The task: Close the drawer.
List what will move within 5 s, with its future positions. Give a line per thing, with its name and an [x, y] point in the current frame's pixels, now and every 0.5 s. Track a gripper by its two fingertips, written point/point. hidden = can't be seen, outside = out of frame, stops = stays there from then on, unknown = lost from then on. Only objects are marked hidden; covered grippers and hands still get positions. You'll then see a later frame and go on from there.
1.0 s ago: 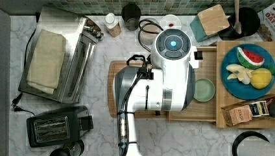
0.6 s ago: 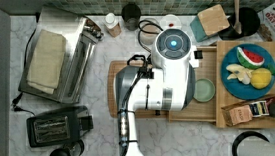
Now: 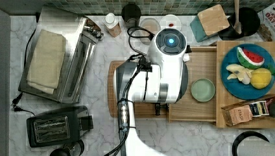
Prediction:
wooden drawer with black handle: [192, 84] [192, 84] [192, 84] [192, 84] [192, 84] [192, 84] [198, 84] [212, 84] [227, 84] [237, 84] [238, 84]
gripper: [156, 71]/[152, 69] [149, 75]/[145, 74] [141, 78]/[137, 78] [137, 69]/[133, 70] [142, 79]/[138, 79] [146, 84]/[142, 84] [154, 86]/[150, 86] [169, 86]/[166, 86] [189, 88]/[186, 88] [201, 88]/[197, 88] [200, 87]/[197, 87]

